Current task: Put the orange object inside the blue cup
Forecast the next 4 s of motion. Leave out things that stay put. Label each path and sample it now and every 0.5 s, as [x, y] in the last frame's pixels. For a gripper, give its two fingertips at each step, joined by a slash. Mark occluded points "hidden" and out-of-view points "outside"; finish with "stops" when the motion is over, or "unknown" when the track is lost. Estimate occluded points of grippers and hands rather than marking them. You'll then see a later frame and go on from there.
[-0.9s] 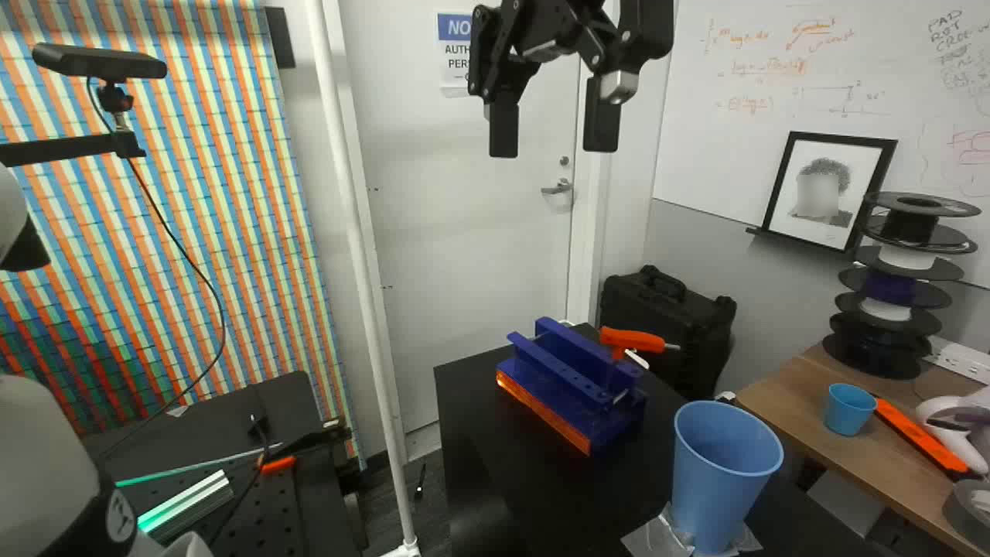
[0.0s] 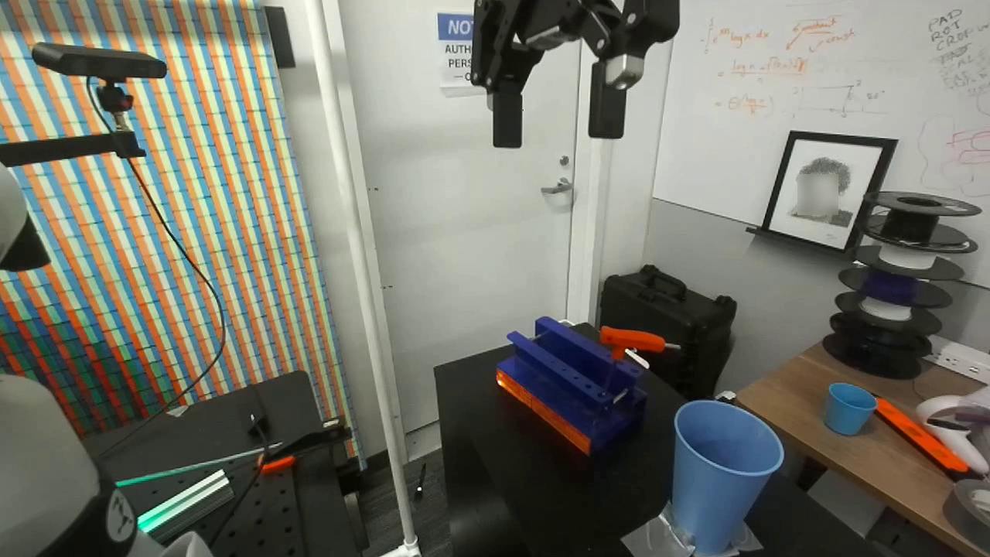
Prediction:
orange T-handle hex key: [626, 350] [626, 350] [626, 350] [625, 352] [621, 351] [611, 347] [599, 315] [603, 254] [699, 269]
gripper: [608, 139]/[513, 150] [638, 205]/[561, 197] [647, 282]/[596, 256] [634, 335]/[595, 301] [628, 363]/[599, 330] [623, 359]/[614, 348] [605, 323]/[597, 316] [604, 259]/[595, 253] [731, 262]/[714, 254]

